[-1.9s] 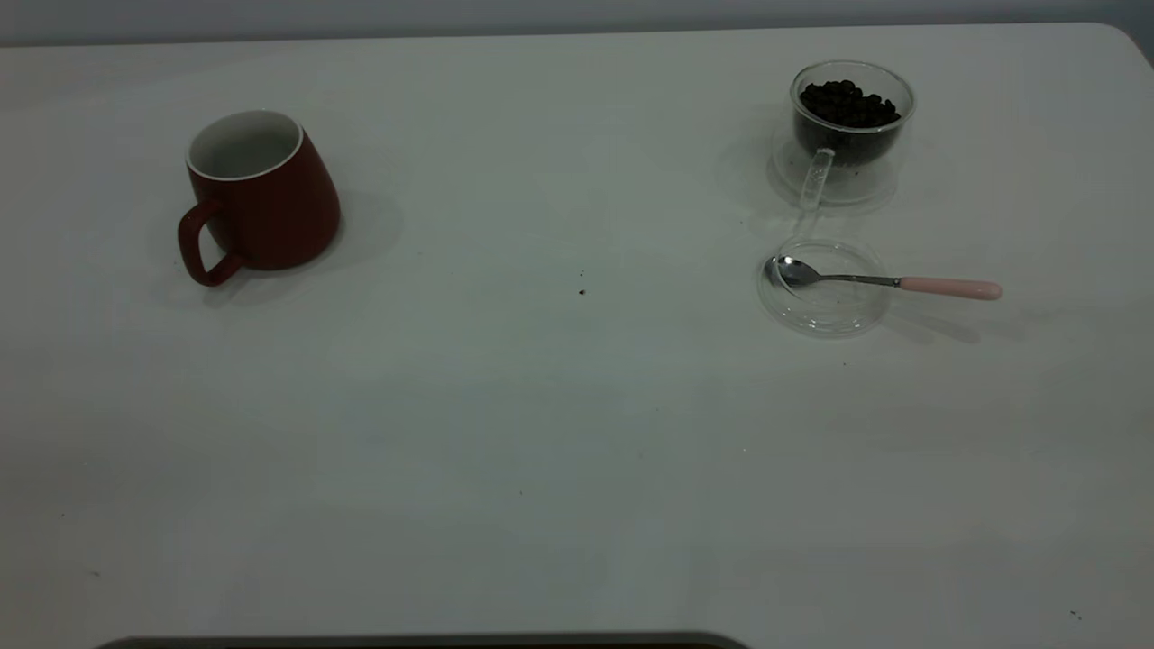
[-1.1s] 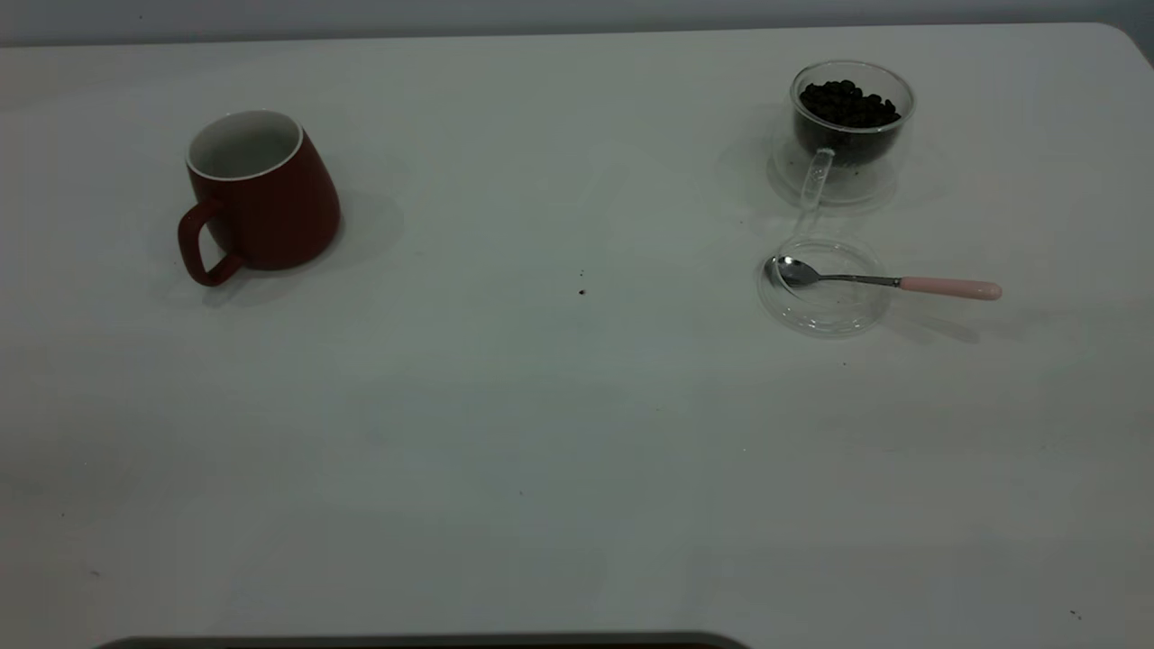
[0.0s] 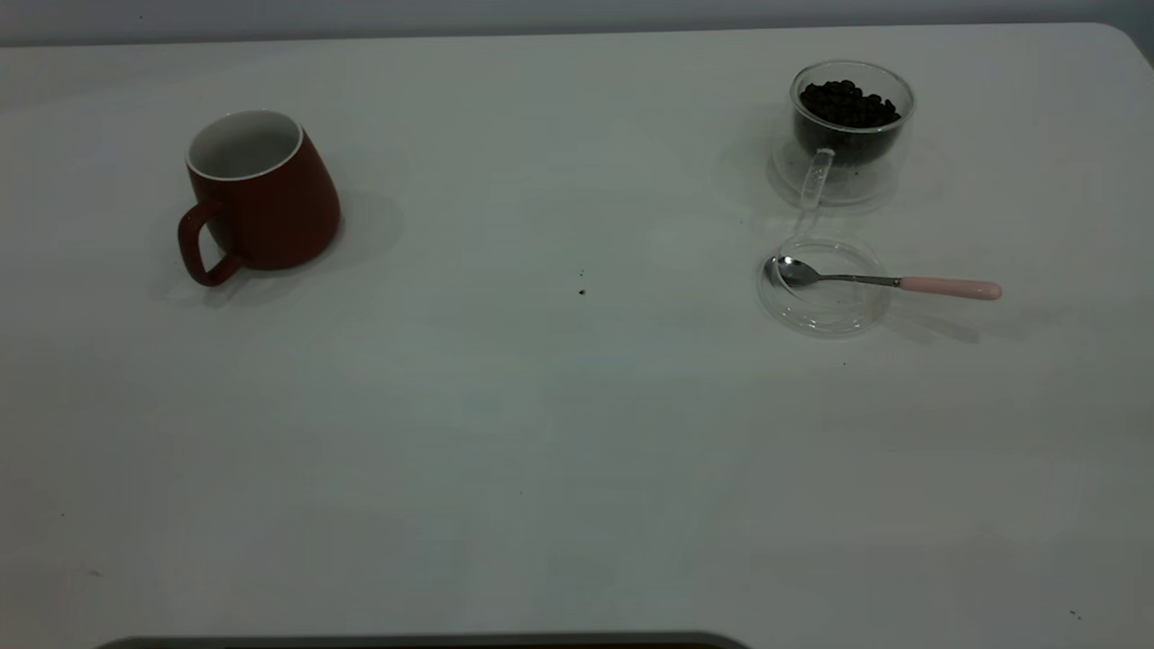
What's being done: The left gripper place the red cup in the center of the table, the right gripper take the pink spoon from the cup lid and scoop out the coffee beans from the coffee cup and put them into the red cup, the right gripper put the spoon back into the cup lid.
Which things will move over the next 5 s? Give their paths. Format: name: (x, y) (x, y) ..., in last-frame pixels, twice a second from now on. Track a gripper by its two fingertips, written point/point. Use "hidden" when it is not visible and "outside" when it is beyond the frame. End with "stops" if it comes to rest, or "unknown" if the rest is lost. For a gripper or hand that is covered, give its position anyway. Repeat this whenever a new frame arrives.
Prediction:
red cup: (261, 193) (261, 193) (261, 193) (261, 193) (272, 192) (347, 186) (486, 194) (530, 193) stops
robot's left gripper: outside outside outside (75, 61)/(100, 118) (139, 116)/(152, 176) (263, 134)/(267, 197) (411, 145)/(414, 211) (428, 108)/(444, 173) outside outside outside

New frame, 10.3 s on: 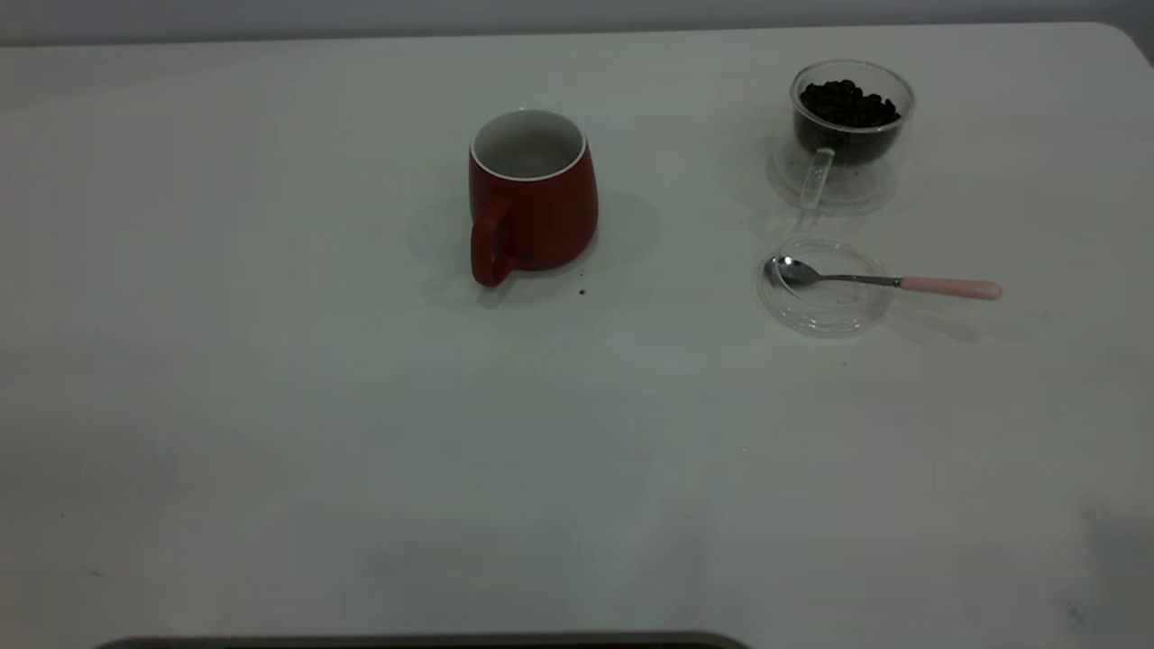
pink-handled spoon: (882, 281) (882, 281) (882, 281) (882, 281) (882, 281) (882, 281) (873, 269) (862, 258) (874, 201) (921, 90) (942, 49)
clear glass lid: (824, 287) (824, 287) (824, 287) (824, 287) (824, 287) (824, 287) (816, 284) (806, 278) stops
robot's right gripper: outside (1126, 7)/outside (1038, 141)/(1117, 204) (951, 233)/(1013, 297) (963, 249)/(1016, 313) (929, 264)/(973, 328) (917, 229)/(955, 290) (928, 250)/(939, 265) (944, 212)/(952, 222) (1000, 80)/(1009, 91) (1001, 23)/(1010, 32)

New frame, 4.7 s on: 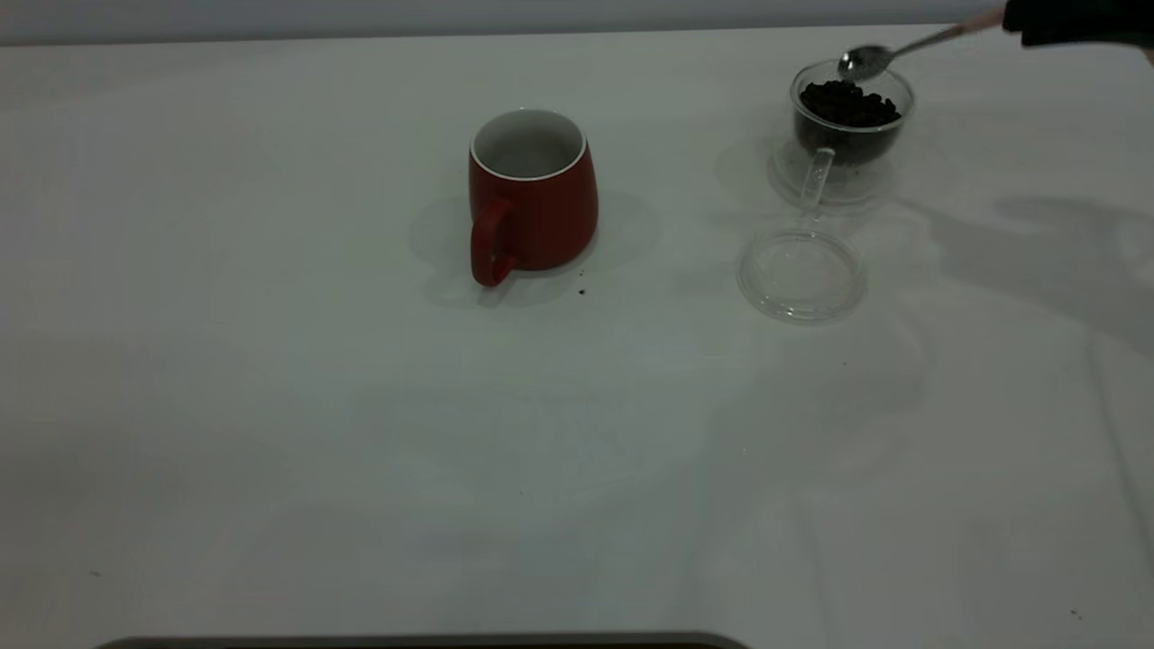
pink-handled spoon: (948, 34) (937, 61) (925, 88) (919, 112) (948, 95) (957, 78) (950, 73) (844, 85) (738, 98) (669, 117) (638, 107)
robot's right gripper: (1013, 24)/(1022, 33) (990, 56)/(998, 66) (957, 101)/(964, 112) (975, 113)/(978, 126) (1007, 99)/(1008, 113) (1020, 83)/(1020, 98) (1022, 76)/(1022, 91) (915, 87)/(916, 102) (763, 92)/(765, 108) (706, 116)/(709, 131) (706, 97)/(710, 111)

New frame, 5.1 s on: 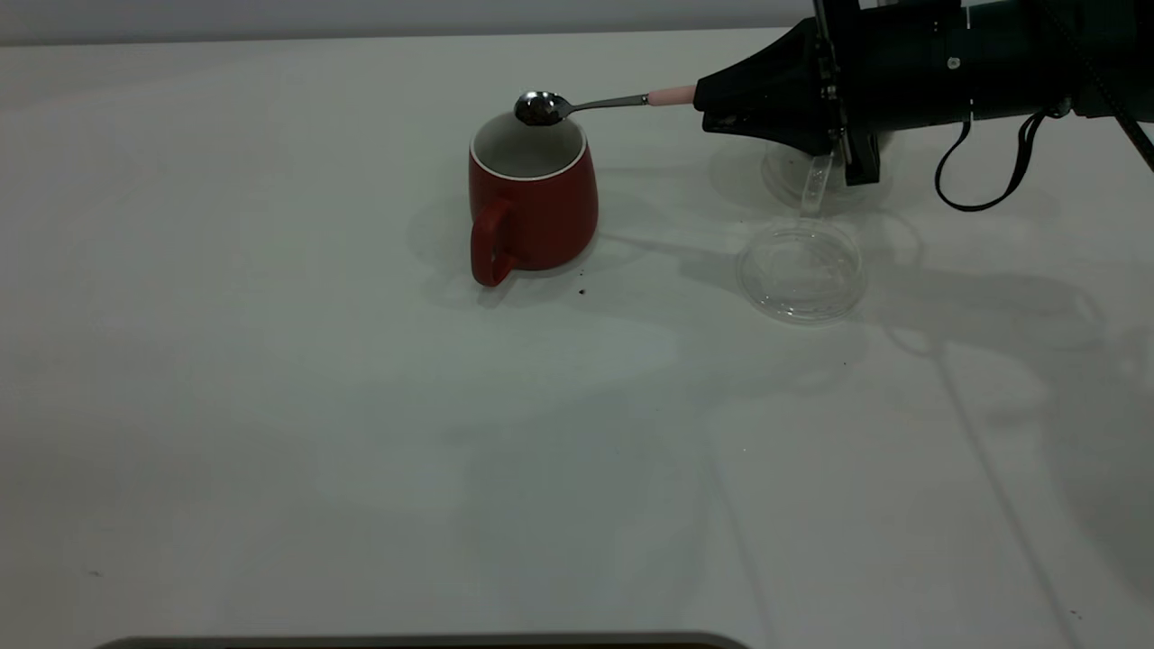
pink-handled spoon: (638, 99) (640, 101) (680, 91) (814, 133) (905, 211) (884, 253) (864, 258) (862, 260) (857, 267) stops
robot's right gripper: (706, 98)/(710, 111) (712, 114)/(717, 118) (752, 72)/(755, 82) (918, 181)/(922, 195) (975, 211)/(980, 225) (944, 255)/(949, 268) (924, 261)/(927, 274) (921, 255)/(929, 280) (920, 258)/(943, 316) (974, 285)/(1014, 345) outside

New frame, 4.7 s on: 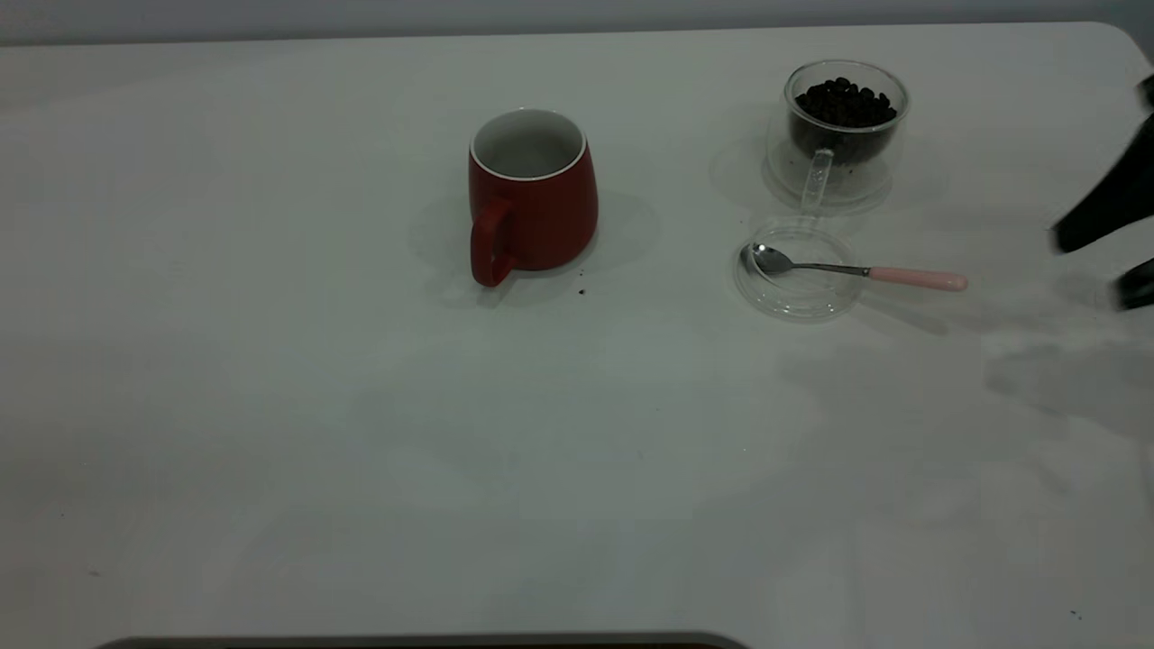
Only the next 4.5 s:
robot's right gripper: (1066, 241)/(1125, 298) outside outside outside outside outside outside outside stops

